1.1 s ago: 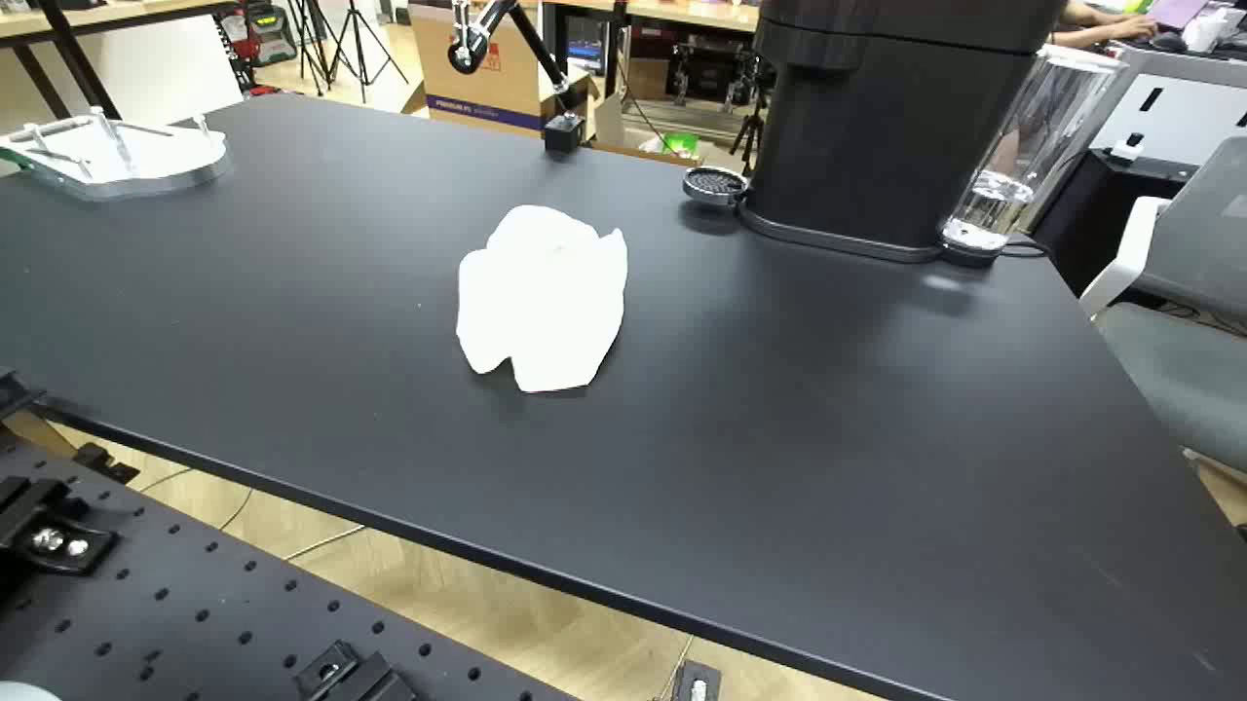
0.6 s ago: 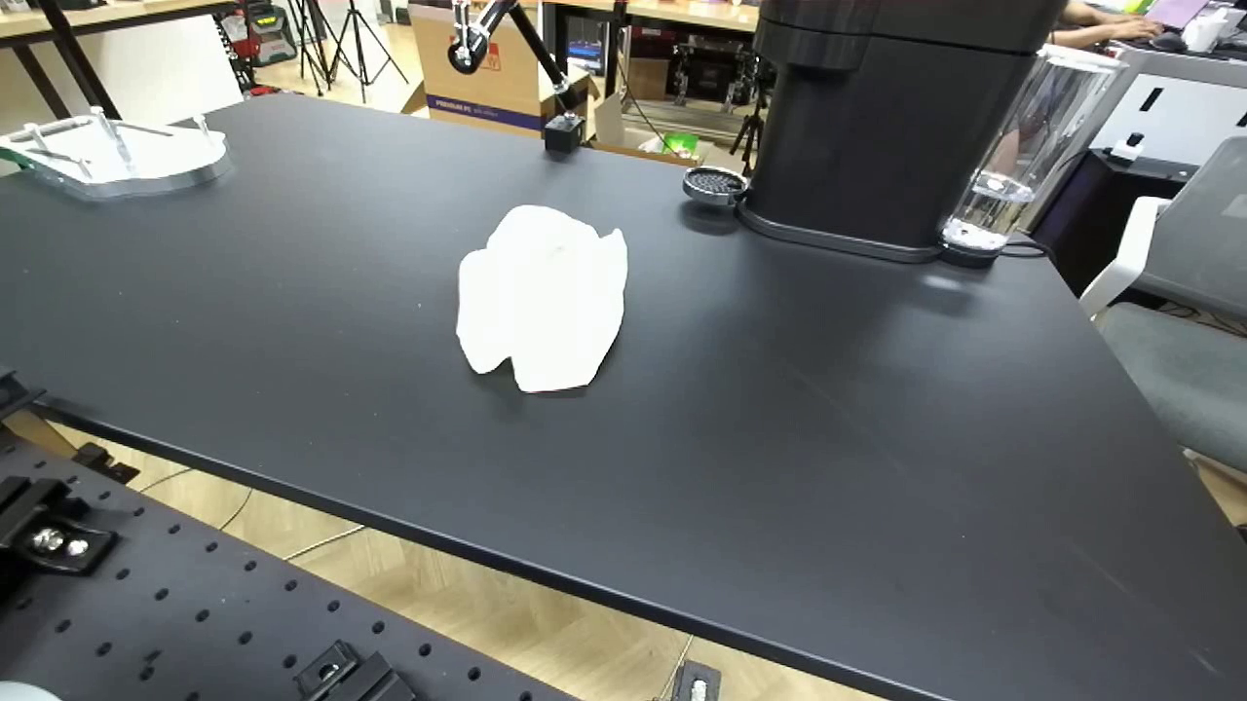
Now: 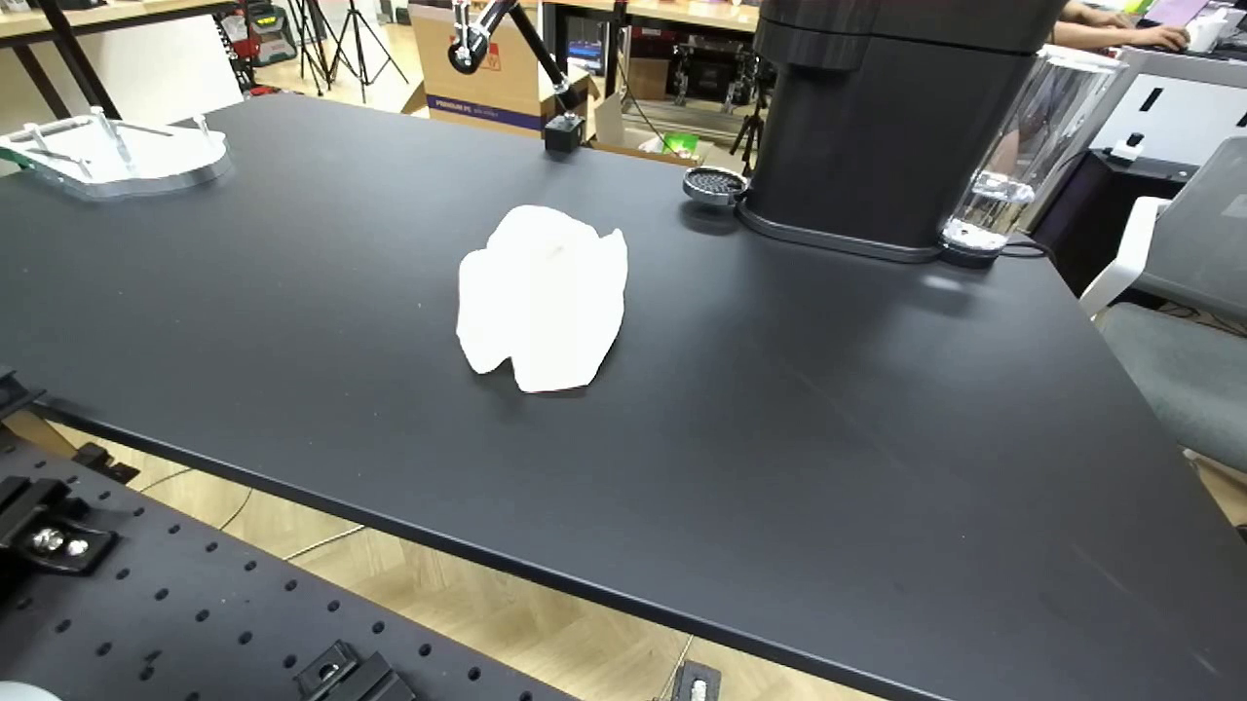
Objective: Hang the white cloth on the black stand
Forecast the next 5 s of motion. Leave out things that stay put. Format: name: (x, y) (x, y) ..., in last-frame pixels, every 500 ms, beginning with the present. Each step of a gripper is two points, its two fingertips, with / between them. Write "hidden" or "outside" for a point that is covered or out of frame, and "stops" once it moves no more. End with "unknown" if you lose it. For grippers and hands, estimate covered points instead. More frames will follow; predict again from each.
white patterned cloth: (544, 298) (544, 298) (544, 298) (544, 298) (544, 298) (544, 298) (544, 298) (544, 295) (541, 258) (534, 172) (530, 58)
gripper: outside outside/(517, 5) outside/(515, 18) (623, 79)/(524, 112) (626, 195)/(536, 218) (638, 252)/(551, 269) (631, 284)/(569, 293) (606, 290)/(588, 292) (591, 224)/(590, 224) (573, 3)/(572, 3) outside

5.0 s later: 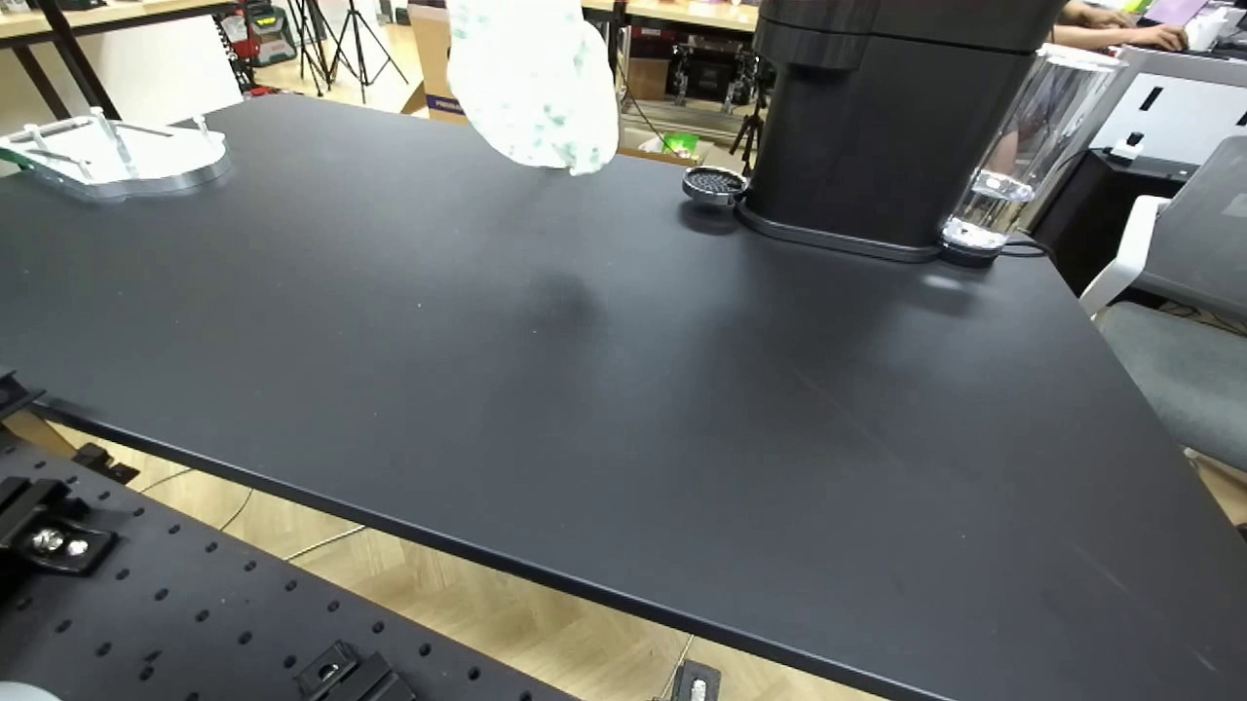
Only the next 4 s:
white patterned cloth: (530, 58) (484, 58) (485, 64) (489, 70) (492, 65) (493, 61) (489, 69) stops
gripper: outside outside outside outside outside (392, 15)/(392, 15) (408, 21)/(377, 33) (412, 7)/(348, 31) outside/(329, 21)

